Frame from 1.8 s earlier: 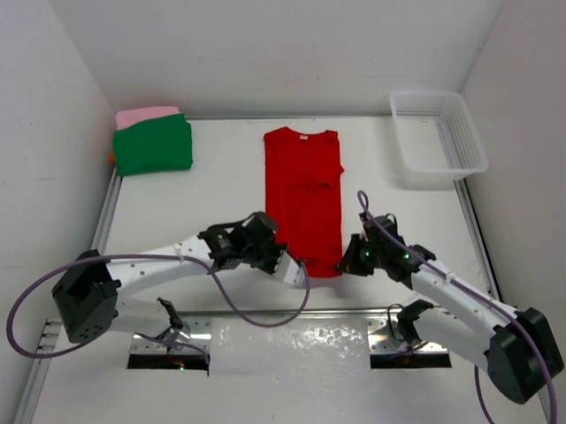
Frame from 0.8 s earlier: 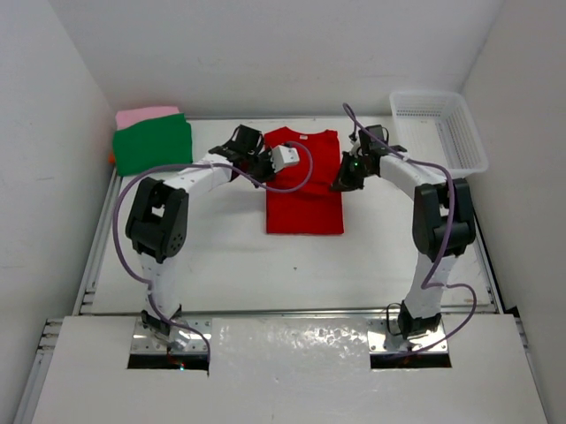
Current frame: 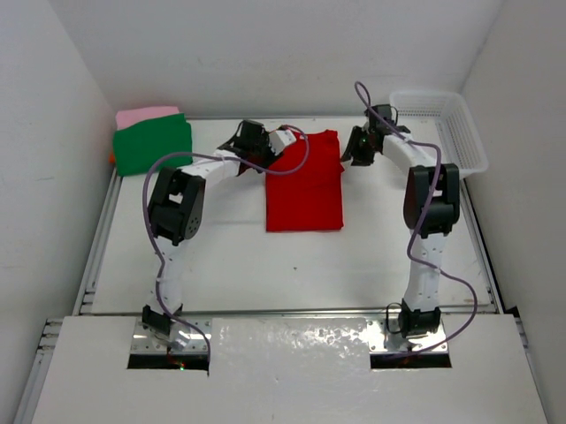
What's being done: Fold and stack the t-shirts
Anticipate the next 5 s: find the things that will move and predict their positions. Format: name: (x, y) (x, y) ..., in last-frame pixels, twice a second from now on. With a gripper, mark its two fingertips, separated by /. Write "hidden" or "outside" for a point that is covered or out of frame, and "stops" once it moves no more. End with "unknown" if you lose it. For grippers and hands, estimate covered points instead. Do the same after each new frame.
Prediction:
red t-shirt: (304, 181) (305, 180) (306, 178) (306, 178) (306, 178) (306, 178) (304, 188) (299, 222) (295, 234) (293, 224) (295, 217)
robot's left gripper: (262, 155)/(267, 162) (271, 159)/(273, 167) (277, 218)/(277, 227) (280, 194)/(279, 207) (275, 211)/(271, 226) (279, 214)/(276, 228) (276, 221)/(276, 221) (259, 265)/(259, 265) (251, 243)/(251, 243) (259, 196)/(259, 196) (262, 188)/(262, 189)
robot's right gripper: (343, 160)/(351, 162) (320, 168)/(320, 168) (322, 173)/(322, 173) (336, 173)/(347, 174) (341, 219)/(354, 223) (334, 219)/(341, 222) (337, 227)/(337, 227) (336, 271)/(336, 271) (329, 249)/(329, 249) (330, 205)/(330, 205) (331, 197)/(331, 197)

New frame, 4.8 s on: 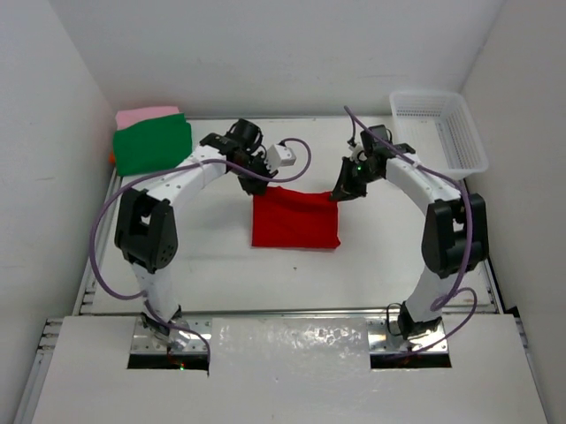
red t-shirt: (295, 219) (294, 215) (293, 210) (292, 209) (290, 207) (290, 207) (291, 207) (285, 206) (242, 180) (211, 137) (178, 139)
robot's left gripper: (261, 192)/(261, 192) (254, 180)/(259, 186) (244, 152)/(253, 158) (249, 183)/(259, 188) (222, 102)/(250, 113) (238, 205)/(260, 208) (258, 209)/(275, 207) (267, 213)/(267, 212) (214, 174)/(214, 174) (197, 119)/(197, 119) (140, 112)/(141, 112)
robot's right gripper: (331, 199)/(331, 199) (328, 173)/(336, 177) (332, 167)/(332, 167) (324, 200)/(324, 200) (328, 185)/(341, 185) (323, 208)/(343, 212) (316, 211)/(334, 216) (314, 210)/(330, 216) (330, 199)/(349, 203) (333, 205)/(353, 209) (337, 208)/(357, 211)

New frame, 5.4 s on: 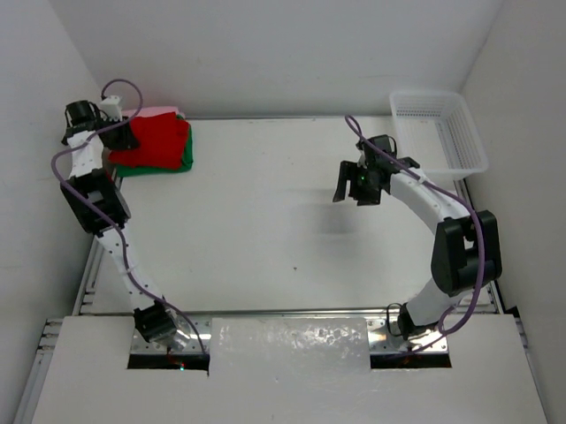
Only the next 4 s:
robot's left gripper: (132, 143)/(137, 144) (91, 140)/(119, 138) (85, 149)/(101, 147) (103, 122)/(103, 122) (105, 154)/(106, 154) (91, 134)/(108, 133) (162, 139)/(180, 145) (162, 247)/(177, 254) (157, 245)/(173, 251)
robot's right gripper: (336, 199)/(356, 203) (333, 200)/(353, 203) (331, 202)/(351, 204) (327, 203)/(346, 205) (326, 199)/(346, 201) (327, 198)/(347, 199) (350, 219)/(375, 221) (357, 238)/(383, 241) (358, 237)/(385, 240)

